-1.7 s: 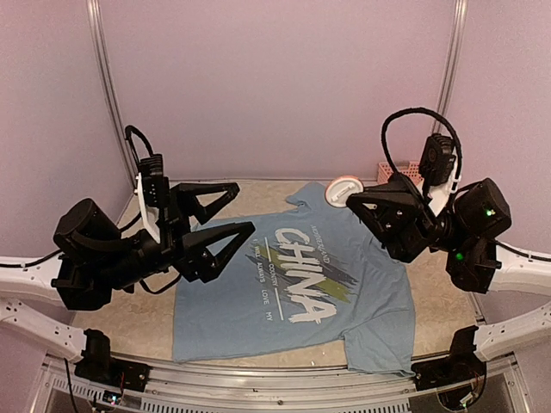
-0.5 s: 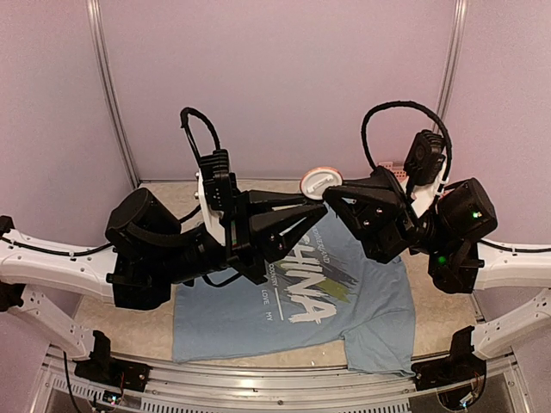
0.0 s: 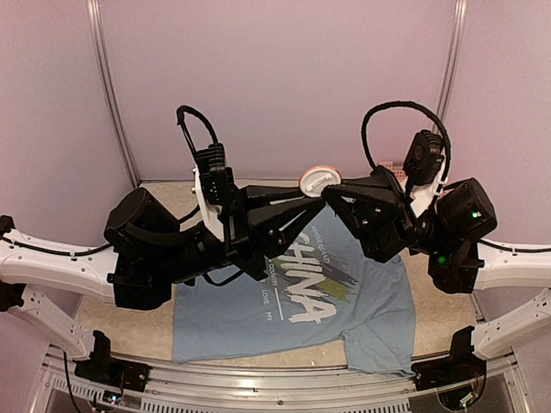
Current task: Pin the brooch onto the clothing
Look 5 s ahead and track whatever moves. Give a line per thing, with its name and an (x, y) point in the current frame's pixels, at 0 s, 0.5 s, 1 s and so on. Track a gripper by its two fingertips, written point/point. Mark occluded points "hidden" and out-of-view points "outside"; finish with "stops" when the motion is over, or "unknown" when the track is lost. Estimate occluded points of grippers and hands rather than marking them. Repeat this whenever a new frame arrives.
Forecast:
round orange-rimmed brooch: (319, 182) (320, 180) (302, 182) (307, 240) (306, 250) (306, 253) (302, 248) (317, 213) (328, 194) (329, 194) (333, 202)
robot's left gripper: (320, 191)/(323, 200) (318, 189)/(318, 190) (300, 190)/(300, 191) (299, 246)/(299, 246) (302, 260)/(302, 261) (303, 262)/(303, 263) (298, 249)/(304, 265) (286, 218)/(294, 251) (316, 201)/(321, 215) (321, 197)/(322, 198) (323, 205)/(323, 205)
robot's right gripper: (326, 188)/(325, 188) (326, 185)/(326, 185) (356, 189)/(352, 146) (311, 220)/(312, 202) (315, 249)/(314, 231) (312, 252)/(312, 243) (309, 249)/(309, 249) (327, 205)/(327, 204) (338, 191)/(338, 191) (338, 192)/(338, 192) (356, 226)/(343, 167)

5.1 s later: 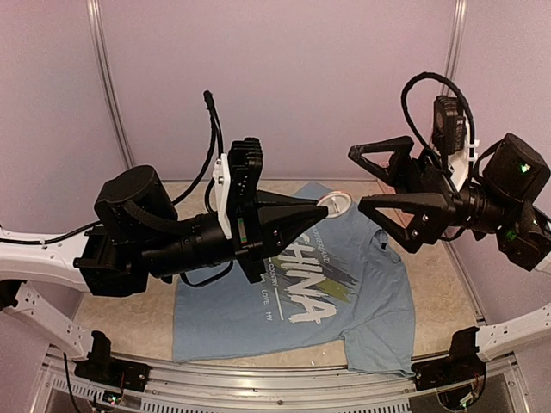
round orange-rimmed brooch: (334, 205) (339, 206) (344, 209) (347, 219) (329, 213) (313, 208) (310, 210) (312, 195) (319, 212) (327, 242) (331, 241)
robot's left gripper: (326, 207)/(326, 208) (331, 210)/(331, 210) (336, 214)/(337, 215) (340, 219)/(341, 220) (317, 211)/(318, 212) (305, 215)/(305, 216) (303, 216)/(303, 217) (288, 188)/(303, 217) (215, 226)/(235, 230) (178, 236)/(197, 230) (185, 232)/(199, 229)
robot's right gripper: (361, 201)/(351, 153) (347, 220)/(341, 191) (346, 210)/(344, 200) (345, 216)/(343, 201) (360, 272)/(346, 224) (325, 212)/(324, 196) (319, 210)/(318, 199) (316, 203)/(316, 202) (336, 218)/(336, 218) (334, 244)/(334, 244) (335, 243)/(335, 243)

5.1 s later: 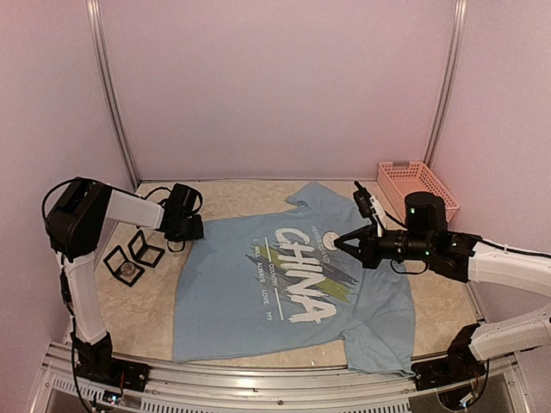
round orange-rimmed brooch: (331, 241) (330, 243) (330, 244) (329, 245) (331, 247) (336, 261) (342, 273) (345, 277) (346, 273) stops
blue printed T-shirt: (294, 281) (294, 281) (294, 281) (292, 280) (283, 275) (282, 275) (277, 275) (260, 270) stops
robot's left gripper: (185, 233)/(199, 231) (180, 225)/(193, 222) (184, 232)/(192, 231) (187, 230)/(187, 230) (173, 206)/(173, 206) (187, 209)/(208, 212) (220, 275)/(240, 281) (192, 266)/(214, 270) (310, 277)/(326, 293) (313, 287)/(322, 298) (319, 294)/(319, 294)
robot's right gripper: (336, 242)/(337, 242) (336, 244)/(336, 244) (335, 245)/(335, 245) (335, 247)/(335, 246) (335, 247)/(336, 247) (338, 249)/(338, 249) (347, 275)/(347, 275) (349, 277)/(349, 277) (350, 273)/(350, 273) stops

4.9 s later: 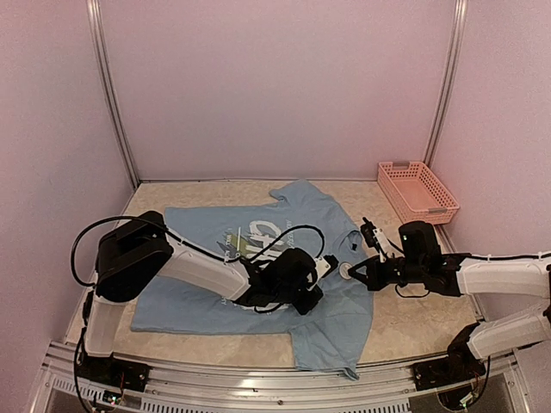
round orange-rimmed brooch: (346, 270) (342, 258) (341, 276) (329, 290) (325, 300) (325, 298) (324, 294) (329, 289) (329, 290) (329, 291) (328, 295)
robot's left gripper: (318, 293)/(320, 294) (317, 301)/(318, 301) (318, 302)/(318, 302) (319, 299)/(319, 299) (318, 296)/(318, 296) (311, 292)/(315, 303) (311, 293)/(315, 308) (308, 295)/(310, 310) (310, 297)/(312, 313) (314, 305)/(315, 319) (316, 311)/(316, 311)
robot's right gripper: (350, 271)/(350, 271) (347, 259)/(347, 259) (343, 277)/(343, 277) (333, 293)/(333, 293) (329, 302)/(329, 301) (327, 305)/(327, 305) (329, 295)/(329, 294) (334, 290)/(334, 289) (333, 291)/(333, 291) (333, 292)/(334, 291) (333, 296)/(333, 296)

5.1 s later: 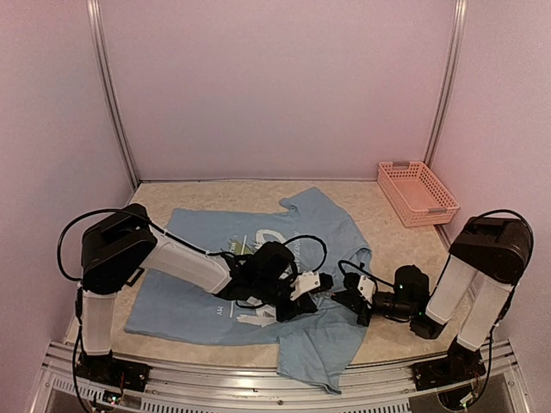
robot's left gripper: (315, 310)/(315, 310) (316, 306)/(316, 307) (316, 305)/(316, 305) (315, 305)/(316, 311) (314, 293)/(315, 304) (317, 303)/(317, 304) stops
robot's right gripper: (332, 296)/(333, 296) (329, 299)/(329, 298) (327, 304)/(327, 304) (327, 303)/(327, 303) (326, 305)/(326, 305) (326, 304)/(327, 304) (330, 303)/(332, 292) (328, 309)/(329, 303) (329, 306)/(330, 304) (325, 314)/(326, 293) (320, 306)/(322, 291)

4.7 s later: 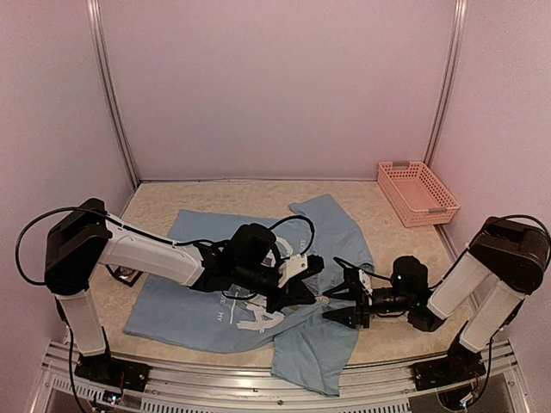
round orange-rimmed brooch: (321, 299) (322, 299) (322, 298) (321, 295) (321, 293) (320, 293) hidden (318, 312) (326, 293) (329, 286) (329, 286)
blue printed T-shirt: (258, 283) (258, 283) (258, 283) (258, 283) (258, 283) (258, 283) (258, 284) (258, 282) (266, 272) stops
robot's left gripper: (314, 301)/(314, 301) (314, 301)/(314, 302) (314, 301)/(314, 301) (313, 298)/(313, 298) (313, 296)/(313, 297) (314, 302)/(314, 302) (322, 323)/(321, 345) (243, 263)/(255, 267) (223, 240)/(233, 240) (163, 245)/(187, 237) (121, 272)/(141, 256)
robot's right gripper: (323, 314)/(324, 295) (320, 307)/(322, 290) (319, 304)/(320, 292) (318, 298)/(320, 291) (320, 298)/(322, 290) (328, 292)/(333, 278) (337, 270)/(347, 261) (347, 265)/(347, 264) (345, 226)/(345, 226) (315, 223)/(324, 218) (320, 250)/(331, 242)

